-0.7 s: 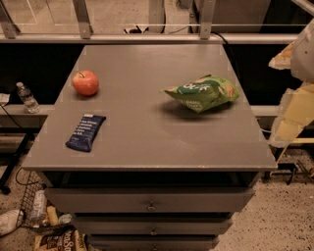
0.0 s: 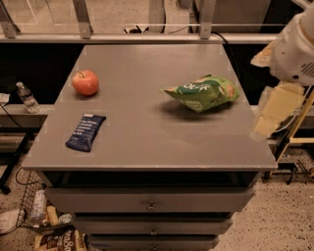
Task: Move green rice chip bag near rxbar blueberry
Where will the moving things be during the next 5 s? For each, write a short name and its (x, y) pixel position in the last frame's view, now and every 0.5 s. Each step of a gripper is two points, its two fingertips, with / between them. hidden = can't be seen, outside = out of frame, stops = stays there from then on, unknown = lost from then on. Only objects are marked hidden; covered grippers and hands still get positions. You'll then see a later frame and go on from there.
green rice chip bag: (203, 94) (203, 94) (203, 94) (203, 94) (203, 94) (203, 94) (202, 97) (199, 98) (177, 95) (155, 93) (149, 96)
robot gripper: (257, 138)/(252, 62) (218, 135)/(218, 65) (195, 132)/(198, 67) (183, 129)/(189, 68) (186, 125)/(192, 71) (190, 117)/(194, 77) (192, 105)/(190, 90) (189, 101)/(187, 89) (173, 94)/(171, 84) (156, 89)/(153, 80) (151, 92)/(148, 83)

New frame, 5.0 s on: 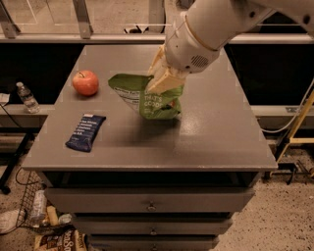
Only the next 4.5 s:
green rice chip bag: (149, 96) (125, 101) (112, 108) (107, 115) (107, 118) (107, 118) (106, 119) stops
robot gripper: (151, 92)/(148, 83) (128, 96)/(124, 87) (113, 104)/(108, 94) (106, 114)/(101, 104) (106, 125)/(101, 113) (105, 125)/(100, 113) (111, 138)/(96, 103) (120, 151)/(92, 89) (130, 150)/(101, 81) (138, 147)/(110, 76)

